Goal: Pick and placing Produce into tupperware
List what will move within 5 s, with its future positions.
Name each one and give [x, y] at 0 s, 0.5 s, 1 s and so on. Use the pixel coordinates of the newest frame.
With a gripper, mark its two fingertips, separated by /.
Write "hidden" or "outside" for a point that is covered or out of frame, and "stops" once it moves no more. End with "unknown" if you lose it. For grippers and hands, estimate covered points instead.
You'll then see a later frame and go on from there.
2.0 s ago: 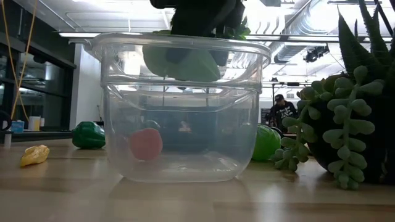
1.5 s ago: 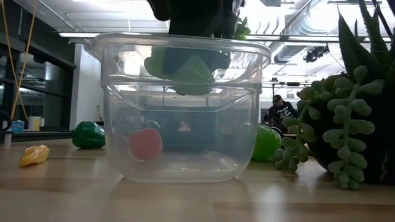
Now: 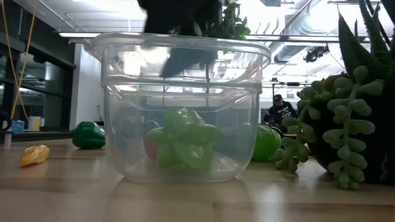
robot's right gripper: [147, 52]/[164, 82] outside/[174, 8] outside outside [293, 36]/[286, 49] [275, 45]/[255, 62] [284, 71]/[255, 85] [275, 84]/[245, 96] [281, 98]/[245, 107] [283, 109]/[245, 116] [282, 117]/[240, 120]

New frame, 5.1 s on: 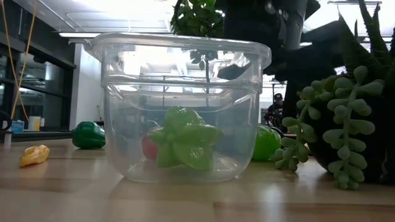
round light green fruit: [260, 142] [260, 142] [260, 142] [259, 142] [256, 130] [251, 98] [247, 67] [222, 39] [200, 5] [183, 1] [179, 40]
robot's right gripper: [283, 124]/[241, 127] [279, 146]/[238, 144] [276, 147]/[238, 144] [270, 147]/[240, 145] [271, 146]/[245, 144] [271, 111]/[248, 115] [254, 78]/[237, 87] [224, 36]/[214, 51] outside/[193, 19] outside/[175, 12] [171, 54]/[174, 75]

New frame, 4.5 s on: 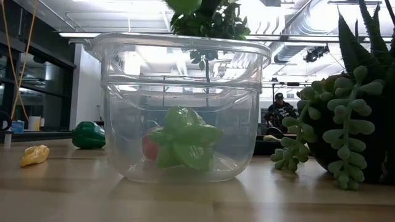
round light green fruit: [183, 1] [179, 40] [176, 72] [180, 80] [186, 108] [192, 136] [194, 141] stops
small round red fruit: [157, 144] [157, 144] [157, 144] [157, 144] [150, 145] [142, 146] stops
robot's left gripper: outside outside outside outside outside outside outside outside outside [82, 23]/[80, 11] [79, 67]/[84, 48]
robot's right gripper: outside/[175, 12] [171, 54]/[174, 75] [170, 71]/[175, 86] [174, 77]/[181, 91] [175, 75]/[184, 93] [153, 13]/[163, 41] outside/[186, 9] outside [261, 8]/[262, 15] [270, 14]/[271, 20] [269, 18]/[269, 24]

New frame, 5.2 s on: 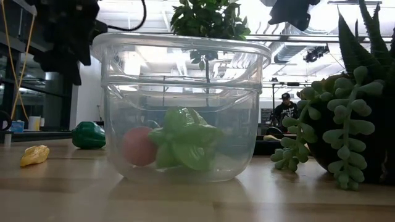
robot's left gripper: [82, 75]/[89, 56] [85, 82]/[94, 65] [87, 83]/[96, 67] [89, 93]/[94, 82] [88, 98]/[88, 87] [87, 110]/[90, 102] [91, 119]/[96, 113] [88, 122]/[92, 118] [91, 122]/[91, 119] [93, 122]/[86, 119] [95, 122]/[84, 119]

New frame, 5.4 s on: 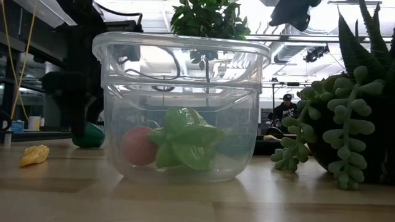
dark green bell pepper: [88, 135] [90, 134] [90, 134] [92, 129] [98, 115] [112, 86] [133, 55] [153, 25] [168, 12] [181, 31] [180, 43]
robot's left gripper: [94, 127]/[83, 127] [97, 127]/[88, 127] [96, 126]/[90, 126] [92, 126]/[85, 125] [101, 113]/[96, 111] [109, 95]/[104, 90] [135, 62]/[133, 51] [156, 24]/[152, 4] [166, 8]/outside [180, 36]/[175, 13] [172, 50]/[162, 26]

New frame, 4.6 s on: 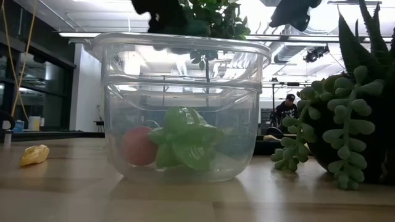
green starfruit: [185, 138] [185, 138] [185, 138] [186, 138] [189, 139] [193, 140] stops
dark green bell pepper: [184, 35] [179, 45] [174, 55] [170, 71] [168, 97] [165, 122] [164, 132] stops
robot's left gripper: [184, 38]/[179, 14] [170, 52]/[159, 28] [171, 64]/[160, 41] [175, 63]/[165, 40] [175, 62]/[164, 36] [169, 72]/[155, 38] [164, 39]/[160, 22] [158, 12]/[156, 5] outside [111, 29]/[114, 25] [112, 74]/[124, 70]
robot's right gripper: [270, 21]/[270, 26] [270, 21]/[270, 26] [270, 20]/[269, 26] [269, 20]/[269, 26] [269, 20]/[269, 26] [269, 20]/[269, 26] [269, 20]/[269, 26] [270, 20]/[269, 26] [269, 19]/[269, 25] [265, 18]/[266, 24] [261, 18]/[263, 24]

